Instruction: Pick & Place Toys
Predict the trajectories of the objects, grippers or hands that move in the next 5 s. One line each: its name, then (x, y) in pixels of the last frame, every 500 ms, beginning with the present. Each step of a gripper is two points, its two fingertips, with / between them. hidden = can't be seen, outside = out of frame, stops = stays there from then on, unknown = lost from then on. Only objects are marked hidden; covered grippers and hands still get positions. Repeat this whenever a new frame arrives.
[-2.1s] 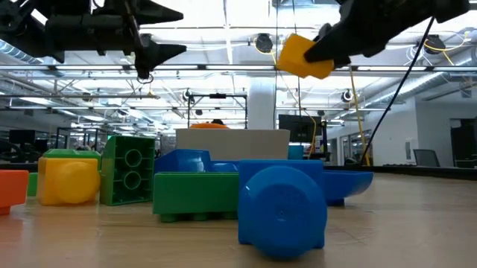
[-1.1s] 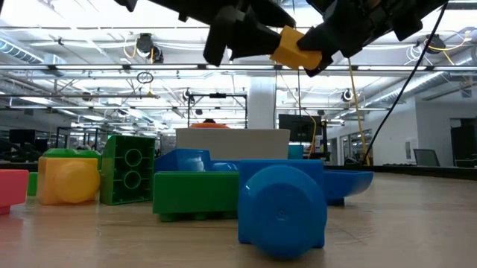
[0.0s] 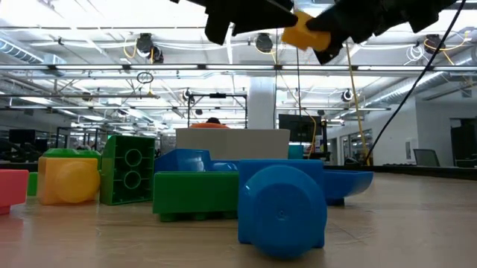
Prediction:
yellow toy block: (306, 32) (304, 17) (298, 23) (285, 21) (241, 34) (198, 82) (195, 106) hidden hidden hidden hidden
robot's left gripper: (291, 4)/(296, 18) (296, 13)/(299, 28) (299, 12)/(300, 27) (297, 12)/(298, 21) (240, 29)/(244, 32) (197, 89)/(204, 89) (195, 110)/(207, 108) (202, 102)/(217, 96) (210, 99)/(224, 85) (214, 95)/(227, 75) (215, 93)/(228, 69)
robot's right gripper: (307, 25)/(301, 34) (306, 6)/(298, 16) (295, 17)/(288, 28) (296, 15)/(287, 29) outside/(303, 21) (314, 4)/(301, 23) (315, 5)/(302, 23) outside/(307, 18) (312, 98)/(288, 115) (328, 151)/(304, 157) (323, 161)/(312, 166)

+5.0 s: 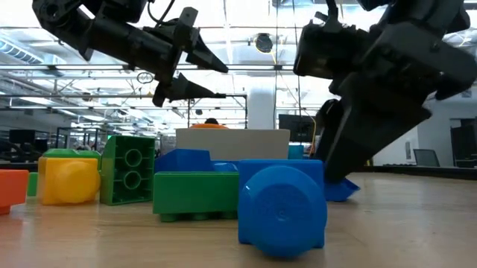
curved blue toy brick: (328, 185) hidden hidden hidden (295, 160) (283, 67) (290, 46) (285, 55) (248, 71) (213, 98) hidden
robot's left gripper: (215, 93)/(228, 69) (215, 91)/(228, 64) (215, 91)/(228, 64) (215, 90)/(228, 64) (216, 90)/(228, 59) (248, 75)/(259, 36) (285, 70)/(302, 31) (291, 54)/(295, 43) (250, 69)/(255, 63) (213, 98)/(218, 94) (196, 115)/(213, 106)
robot's right gripper: (323, 161)/(312, 166) (328, 162)/(316, 165) (313, 169)/(303, 170) (303, 164)/(300, 164) (311, 145)/(307, 146) (295, 65)/(294, 62) (301, 46)/(302, 42) (300, 45)/(302, 41) (330, 20)/(315, 35) (316, 24)/(306, 36) (308, 29)/(300, 38)

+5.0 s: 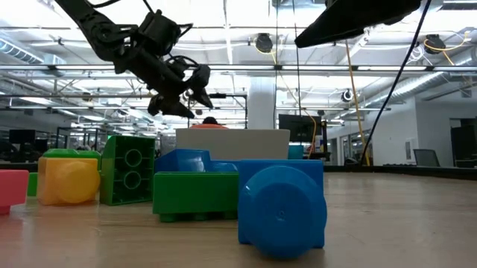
robot's left gripper: (196, 115)/(213, 106) (207, 93)/(220, 74) (182, 9)/outside (150, 66)/(147, 39) (150, 66)/(145, 38) (152, 58)/(147, 23) (151, 121)/(156, 97) (143, 151)/(150, 150) (138, 165)/(143, 164) (140, 174)/(142, 178) (148, 173)/(152, 178)
robot's right gripper: (308, 29)/(300, 38) (343, 5)/(332, 20) (369, 24)/(356, 39) (367, 18)/(355, 34) (357, 15)/(347, 30) outside/(342, 12) (336, 6)/(332, 15) (326, 1)/(321, 9) (318, 5)/(314, 11) (317, 10)/(313, 18) (316, 13)/(313, 20)

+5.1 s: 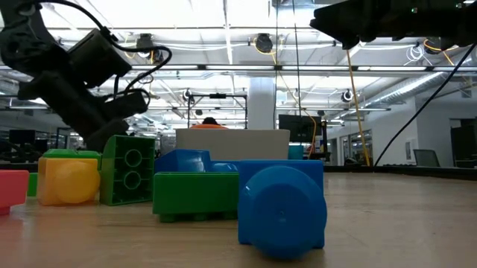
blue single-stud block: (282, 207) (282, 207) (282, 207) (282, 207) (282, 207) (282, 207) (282, 207) (272, 180) (288, 180) (299, 186) (310, 184)
long green toy brick: (203, 196) (203, 196) (203, 196) (203, 196) (203, 196) (203, 196) (203, 196) (204, 188) (224, 186) (230, 188) (230, 188)
robot's left gripper: (148, 175)/(151, 179) (179, 119)/(183, 119) (188, 103)/(195, 102) (186, 109)/(203, 106) (180, 74)/(184, 52) (166, 88)/(170, 60) (166, 89)/(171, 58) stops
robot's right gripper: (316, 14)/(313, 22) (316, 14)/(313, 22) (316, 14)/(313, 22) (316, 16)/(313, 23) (315, 18)/(311, 27) (299, 43)/(284, 60) (353, 58)/(276, 85) (316, 116)/(249, 130) (297, 140)/(274, 142) (306, 162)/(279, 157) (304, 170)/(289, 166)

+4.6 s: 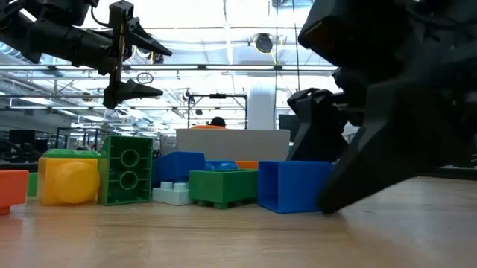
blue single-stud block: (300, 186) (313, 184) (322, 60) (282, 38) (252, 56) (239, 74) (234, 72) (230, 72) (226, 71) (206, 70) (190, 109)
robot's left gripper: (165, 92)/(172, 54) (165, 91)/(172, 55) (160, 89)/(172, 67) (161, 87)/(173, 65) (160, 90)/(173, 61) (163, 87)/(175, 59) (211, 88)/(221, 59) (235, 81)/(243, 52) (237, 74)/(240, 61) (215, 71)/(219, 63) (194, 121)/(201, 117)
robot's right gripper: (308, 174)/(280, 165) (308, 162)/(292, 160) (325, 32)/(307, 44) (281, 18)/(270, 28) (244, 54)/(241, 57) (241, 74)/(241, 69) (235, 73)/(236, 67) (234, 73)/(236, 67) (232, 65)/(234, 59) (238, 74)/(242, 66) (248, 55)/(247, 58)

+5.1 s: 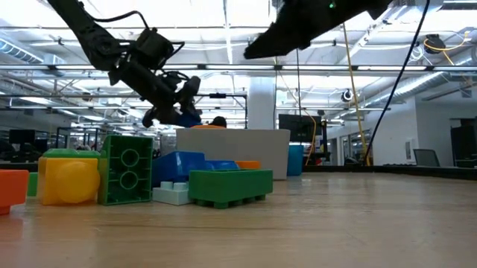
robot's left gripper: (193, 126)/(201, 120) (193, 128)/(209, 114) (197, 126)/(213, 108) (202, 123)/(217, 105) (205, 122)/(220, 103) (207, 122)/(222, 102) (207, 121)/(222, 101) (207, 121)/(222, 101) (210, 118)/(224, 96) (215, 112)/(229, 89) (173, 101)/(175, 86)
robot's right gripper: (252, 48)/(250, 53) (303, 2)/(296, 13) outside outside outside outside outside outside outside outside/(339, 6) outside/(339, 6)

